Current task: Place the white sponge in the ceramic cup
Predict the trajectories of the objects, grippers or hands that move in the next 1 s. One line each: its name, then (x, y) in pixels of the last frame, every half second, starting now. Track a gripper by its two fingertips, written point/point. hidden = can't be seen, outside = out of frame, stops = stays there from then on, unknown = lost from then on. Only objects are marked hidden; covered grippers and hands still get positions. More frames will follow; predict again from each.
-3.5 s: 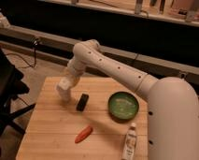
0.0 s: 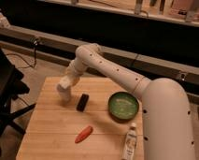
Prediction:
white sponge: (65, 82) (63, 81) (55, 79)
robot's right gripper: (70, 80)/(70, 79) (69, 83)/(65, 74) (64, 85)/(54, 68)

